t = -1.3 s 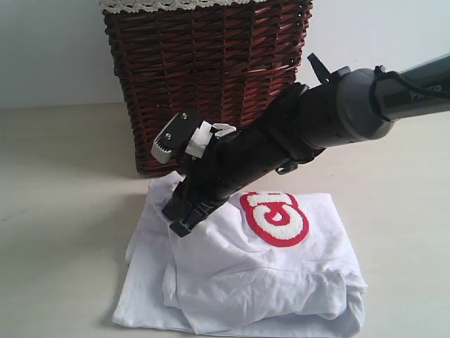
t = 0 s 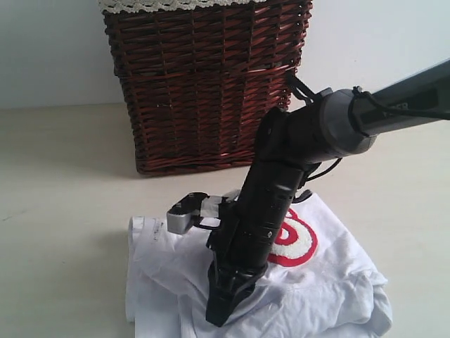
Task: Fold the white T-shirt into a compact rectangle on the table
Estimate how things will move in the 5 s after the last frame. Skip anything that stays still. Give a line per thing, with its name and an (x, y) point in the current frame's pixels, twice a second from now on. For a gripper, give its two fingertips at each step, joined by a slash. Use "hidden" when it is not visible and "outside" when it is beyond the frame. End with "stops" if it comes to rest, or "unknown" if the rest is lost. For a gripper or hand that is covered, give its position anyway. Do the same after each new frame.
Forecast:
white T-shirt with red lettering: (252, 277) (247, 279) (243, 281) (243, 281) (245, 289) (245, 291) (246, 292) stops
robot's right gripper: (210, 321)/(211, 321) (179, 285)/(180, 285) (166, 310)/(169, 303) (174, 254)/(185, 237) (208, 296)/(209, 295) (246, 235)/(246, 234) (323, 335)/(323, 333) (272, 242)/(272, 240) outside outside outside

